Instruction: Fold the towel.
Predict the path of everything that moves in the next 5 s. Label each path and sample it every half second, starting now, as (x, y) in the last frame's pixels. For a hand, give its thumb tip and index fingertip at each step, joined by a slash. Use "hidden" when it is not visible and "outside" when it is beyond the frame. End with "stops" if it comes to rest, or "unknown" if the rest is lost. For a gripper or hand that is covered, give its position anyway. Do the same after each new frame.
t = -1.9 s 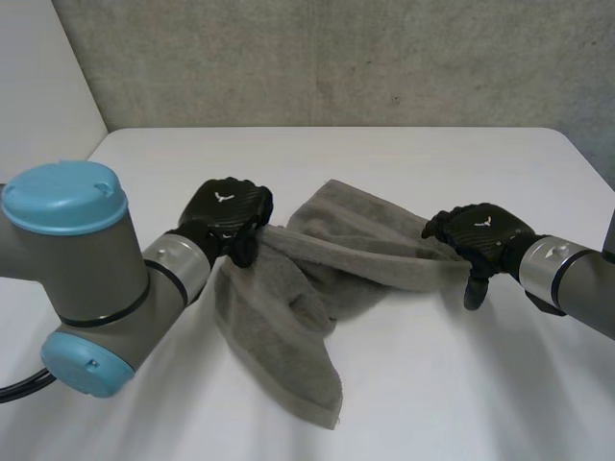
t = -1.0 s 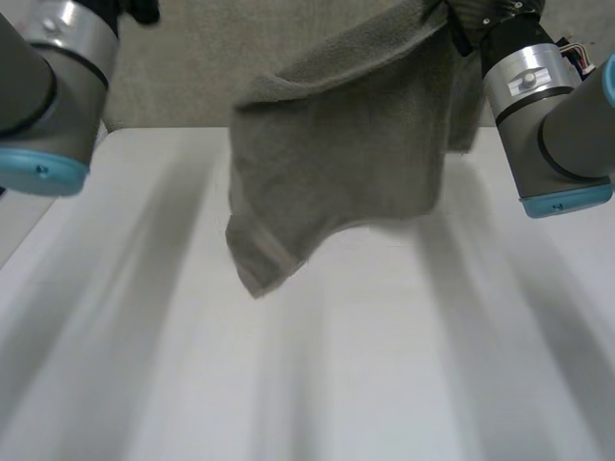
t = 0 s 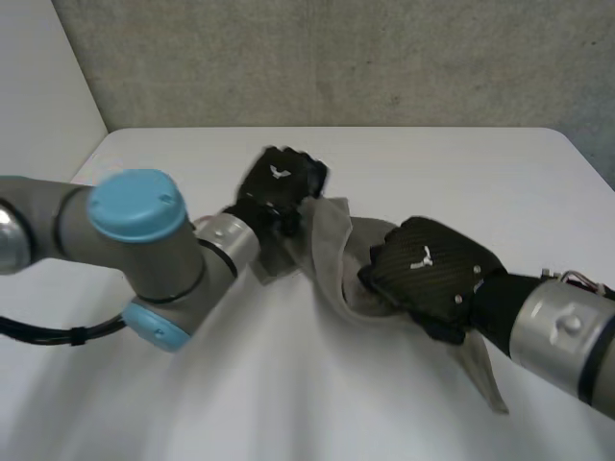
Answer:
grey towel: (356, 274) (357, 279) (359, 283) (360, 288) (342, 218) (332, 205) (332, 251) (332, 254) (332, 257) (332, 255) (332, 243)
left five-fingered robot hand: (299, 219)/(313, 200) (308, 247)/(325, 230) (317, 275)/(338, 261) (327, 303)/(350, 291) (273, 195)/(289, 180) (255, 196)/(266, 179) (270, 289)/(283, 274) (260, 276)/(273, 262) (249, 263)/(262, 250) (232, 242)/(245, 230) (208, 210)/(219, 199)
right five-fingered robot hand: (396, 307)/(364, 279) (402, 312)/(371, 286) (409, 317)/(378, 293) (415, 322)/(384, 300) (430, 197)/(408, 172) (440, 173)/(422, 149) (442, 253)/(422, 232) (441, 260)/(421, 239) (440, 268)/(421, 245) (448, 258)/(426, 235) (467, 221)/(442, 201)

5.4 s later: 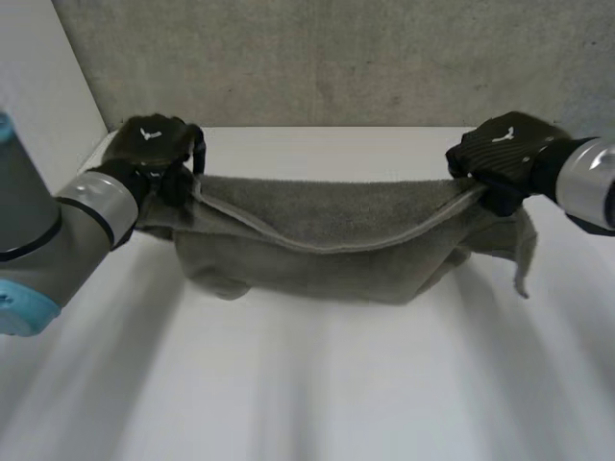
grey towel: (332, 233) (334, 242) (336, 252) (335, 254) (330, 255) (326, 257) (323, 254) (320, 249) (327, 202) (333, 189) (333, 215)
left five-fingered robot hand: (188, 184)/(198, 174) (194, 226)/(203, 213) (200, 268)/(208, 253) (182, 264)/(195, 247) (160, 282)/(177, 261) (148, 295)/(162, 275) (141, 292)/(155, 274) (133, 278)/(146, 263) (91, 180)/(101, 168) (115, 129)/(123, 114) (139, 157)/(148, 143)
right five-fingered robot hand: (482, 192)/(455, 174) (452, 239)/(428, 220) (422, 286)/(401, 267) (427, 297)/(403, 276) (431, 300)/(405, 277) (433, 301)/(407, 277) (445, 302)/(421, 276) (469, 290)/(450, 264) (539, 187)/(515, 158) (526, 117)/(503, 93) (500, 141)/(480, 120)

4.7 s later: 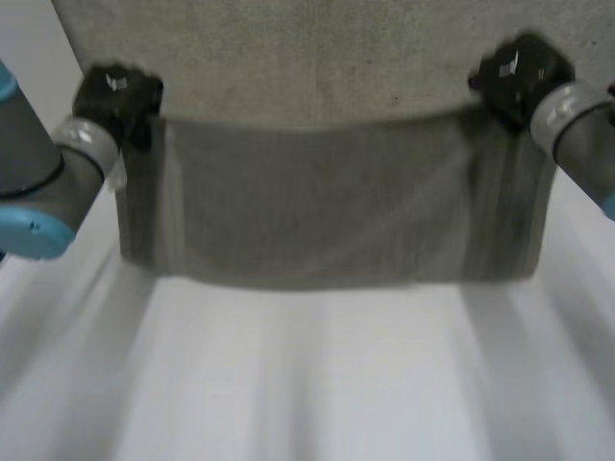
grey towel: (333, 200) (333, 226) (332, 252) (337, 261) (337, 258) (355, 258) (378, 261) (401, 264) (370, 264) (350, 270) (350, 270)
left five-fingered robot hand: (147, 133)/(155, 117) (134, 174)/(143, 160) (121, 215)/(131, 202) (159, 214)/(168, 200) (189, 223)/(202, 181) (193, 238)/(209, 178) (192, 253)/(211, 179) (191, 269)/(213, 180) (200, 224)/(215, 121) (221, 239)/(240, 141) (250, 257)/(275, 159)
right five-fingered robot hand: (493, 110)/(475, 90) (505, 161)/(483, 140) (517, 211)/(491, 191) (486, 231)/(465, 213) (473, 225)/(453, 192) (508, 231)/(489, 197) (554, 242)/(535, 211) (600, 252)/(582, 225) (396, 190)/(372, 151) (307, 281)/(266, 234) (452, 321)/(423, 267)

